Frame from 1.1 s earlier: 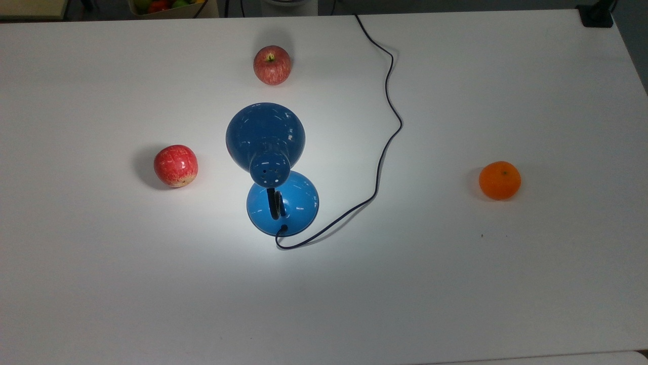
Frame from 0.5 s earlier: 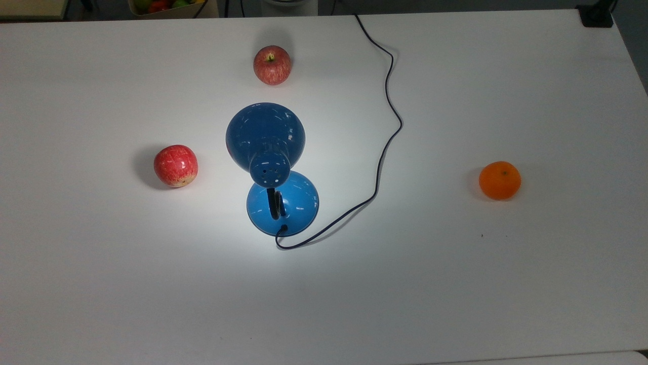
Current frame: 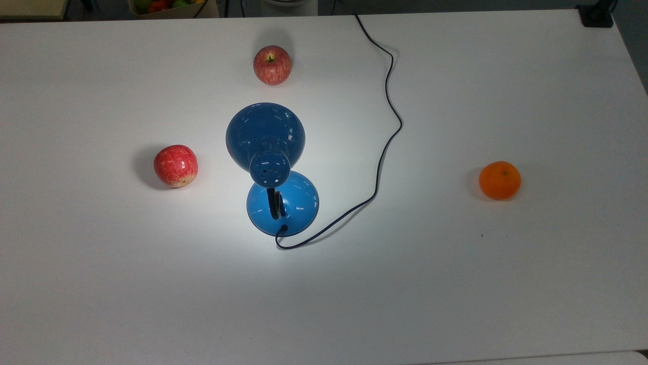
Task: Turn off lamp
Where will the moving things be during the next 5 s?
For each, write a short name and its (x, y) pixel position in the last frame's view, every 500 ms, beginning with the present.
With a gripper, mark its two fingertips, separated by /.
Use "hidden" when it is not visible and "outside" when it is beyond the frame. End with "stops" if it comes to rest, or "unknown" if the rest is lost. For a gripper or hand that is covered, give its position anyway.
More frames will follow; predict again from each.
black two-finger gripper: outside outside (238, 70)/(243, 70) (253, 124)/(259, 124) (266, 159)/(271, 159) (273, 176)/(278, 176) (273, 177)/(278, 177) (267, 136)/(272, 136) (257, 65)/(262, 65) (248, 38)/(253, 38) outside

